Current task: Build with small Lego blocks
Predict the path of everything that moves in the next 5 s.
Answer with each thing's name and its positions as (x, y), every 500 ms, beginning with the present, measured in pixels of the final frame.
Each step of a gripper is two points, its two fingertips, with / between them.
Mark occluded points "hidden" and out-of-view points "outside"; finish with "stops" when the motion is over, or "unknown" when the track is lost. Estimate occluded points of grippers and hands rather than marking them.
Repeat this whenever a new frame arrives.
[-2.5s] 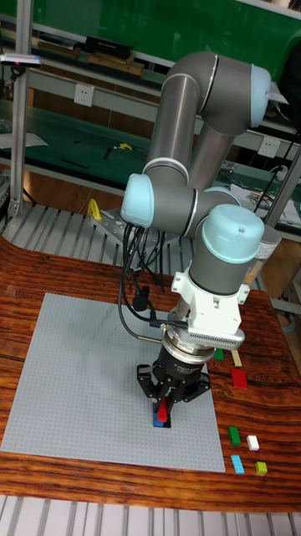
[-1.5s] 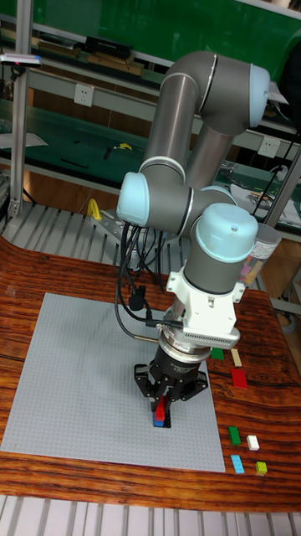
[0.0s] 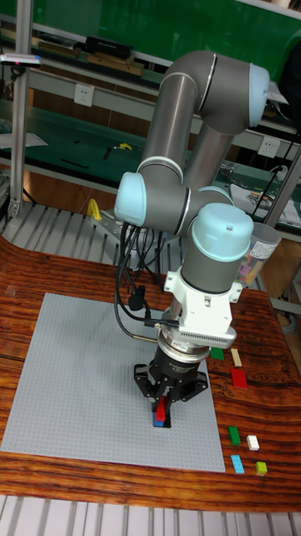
gray Lego baseplate: (116, 384) (116, 384) (116, 384) (116, 384) (116, 384) (116, 385) (115, 386) (113, 388) (112, 390) stops
robot gripper: (154, 411)/(167, 412) (154, 412)/(167, 412) (154, 412)/(167, 413) (154, 413)/(167, 413) (154, 413)/(168, 413) (154, 413)/(168, 413) (155, 414)/(168, 413) (155, 415)/(169, 414) (153, 415)/(171, 414) (148, 415)/(178, 413) (142, 415)/(185, 412)

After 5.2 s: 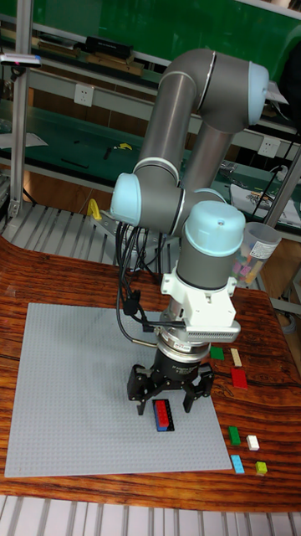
robot gripper: (140, 414)/(187, 412) (156, 408)/(179, 407) (168, 403)/(172, 403) (170, 404)/(173, 404) (171, 404)/(175, 405) (172, 404)/(176, 404) (173, 398)/(177, 398) (172, 398)/(175, 398) (168, 407)/(172, 407) (165, 416)/(168, 416) (164, 417)/(168, 417)

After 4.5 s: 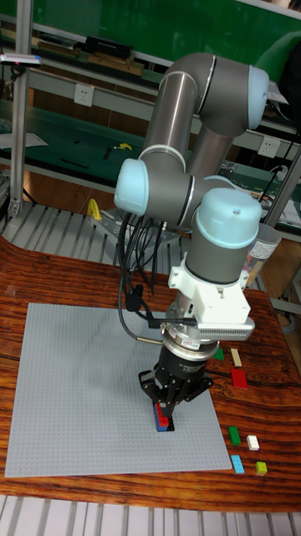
robot gripper: (165, 416)/(168, 416) (164, 417)/(168, 417) (163, 419)/(167, 419) (162, 420)/(166, 420) (161, 422)/(165, 422) (160, 419)/(164, 419) (158, 416)/(162, 416) (157, 414)/(160, 414) (166, 415)/(170, 415) (176, 415)/(180, 415) (188, 415)/(192, 415)

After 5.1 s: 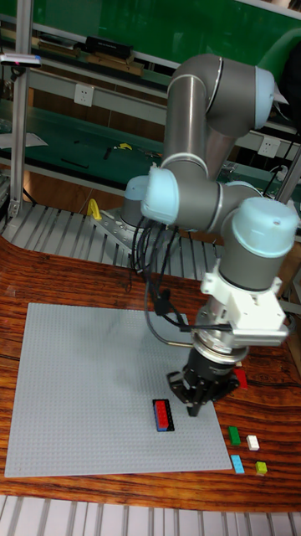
robot gripper: (191, 415)/(195, 415) (207, 419)/(211, 419) (223, 422)/(227, 422) (220, 427)/(242, 424) (217, 431)/(254, 425) (213, 428)/(252, 425) (218, 429)/(258, 429) (221, 432)/(257, 434) (223, 436)/(254, 439) (222, 434)/(253, 436) (222, 434)/(251, 436)

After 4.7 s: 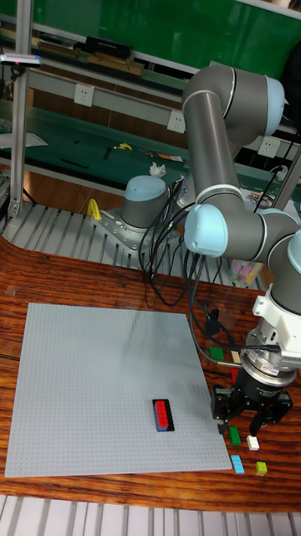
dark green Lego brick: (234, 436) (234, 436) (234, 436) (234, 436) (235, 436) (238, 434) (246, 431) (252, 427) (251, 423) (247, 421) (239, 421)
robot gripper: (222, 433)/(253, 435) (222, 434)/(250, 437) (222, 436)/(247, 438) (222, 437)/(245, 439) (226, 437)/(244, 440) (232, 437)/(246, 439) (241, 434)/(254, 436) (248, 431)/(260, 432) (247, 428)/(259, 428) (243, 426)/(254, 425) (235, 425)/(246, 424)

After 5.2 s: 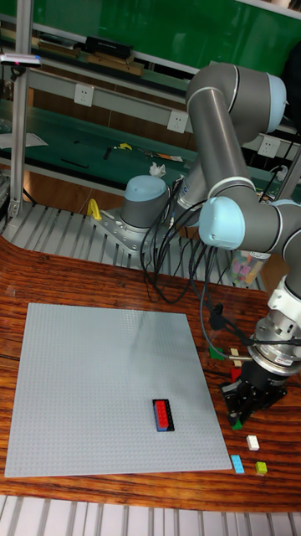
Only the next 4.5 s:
dark green Lego brick: (236, 421) (217, 414) (205, 412) (194, 413) (182, 414) (174, 414) (170, 410) (166, 407) (168, 413) (169, 419)
robot gripper: (232, 425)/(243, 424) (213, 419)/(225, 418) (201, 417)/(213, 416) (189, 418)/(201, 417) (177, 419)/(189, 418) (168, 419)/(181, 418) (164, 415)/(177, 415) (160, 412)/(174, 411) (162, 417)/(175, 417) (163, 422)/(176, 422)

